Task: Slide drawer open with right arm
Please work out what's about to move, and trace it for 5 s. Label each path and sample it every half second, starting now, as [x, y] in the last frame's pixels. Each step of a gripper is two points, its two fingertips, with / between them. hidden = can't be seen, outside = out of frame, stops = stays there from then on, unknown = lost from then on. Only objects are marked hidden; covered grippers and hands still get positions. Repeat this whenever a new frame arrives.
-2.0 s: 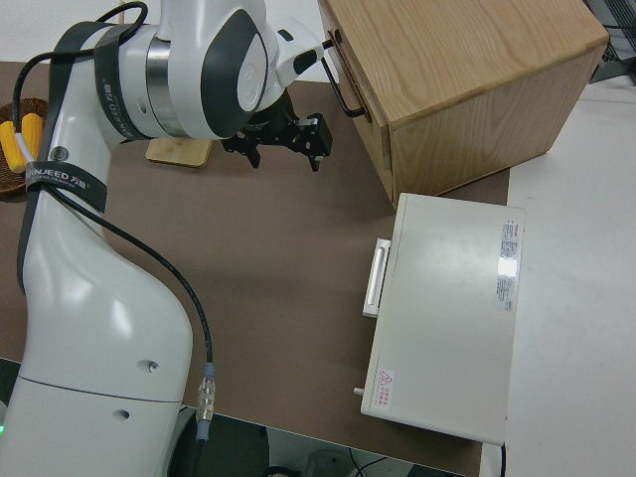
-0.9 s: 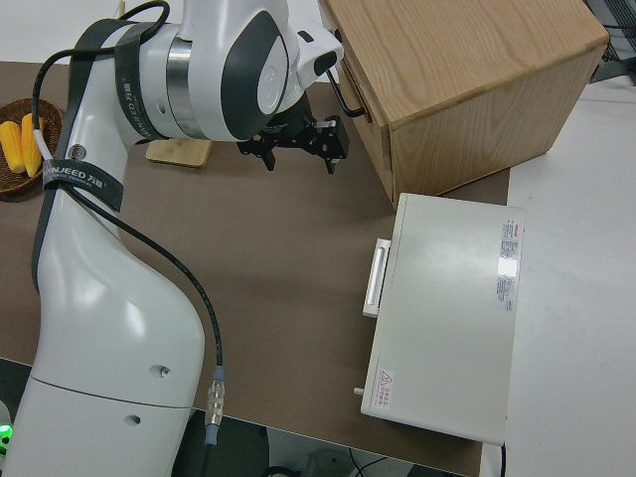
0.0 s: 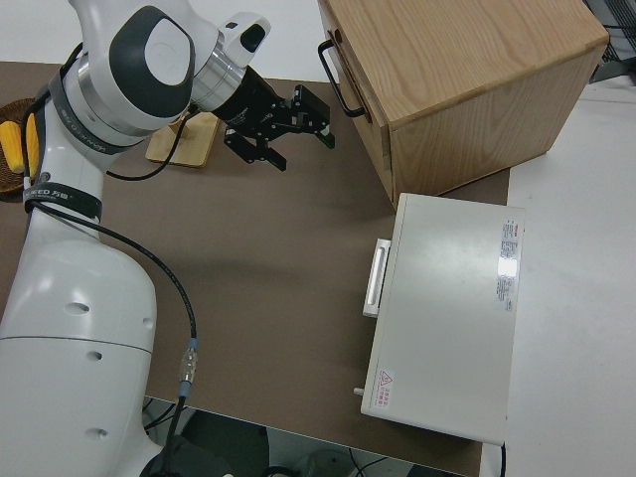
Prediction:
wooden drawer with black handle: [362, 81] [362, 81] [362, 81] [362, 81] [362, 81] [362, 81] [362, 81] [362, 81] [362, 81] [339, 91] [322, 98]
black two-finger gripper: [332, 146]/[283, 169] [321, 111]/[291, 143] [310, 77]/[298, 117] [307, 54]/[307, 100] [318, 57]/[320, 100] [329, 59]/[332, 101] [336, 64]/[340, 99] [337, 72]/[340, 94] [338, 80]/[340, 88] [296, 97]/[298, 106] [263, 110]/[266, 119]

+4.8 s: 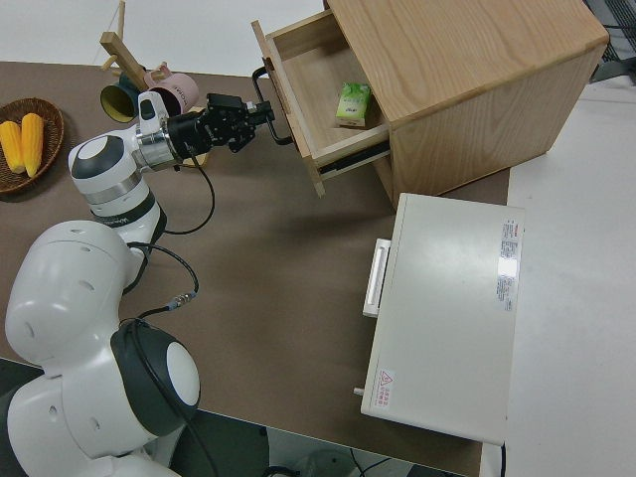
wooden drawer with black handle: [326, 96] [315, 101] [304, 105] [296, 108] [290, 111] stops
small green carton: [353, 104] [334, 112] [316, 120] [302, 126] [292, 130] [286, 132] stops
black two-finger gripper: [270, 107]/[273, 116] [251, 115]/[254, 124] [231, 123]/[234, 131] [217, 128]/[220, 136] [207, 131]/[210, 140] [198, 133]/[202, 144] [182, 127]/[195, 150] [167, 122]/[187, 156] [163, 126]/[176, 160] [158, 131]/[165, 165] [186, 142]/[171, 165]

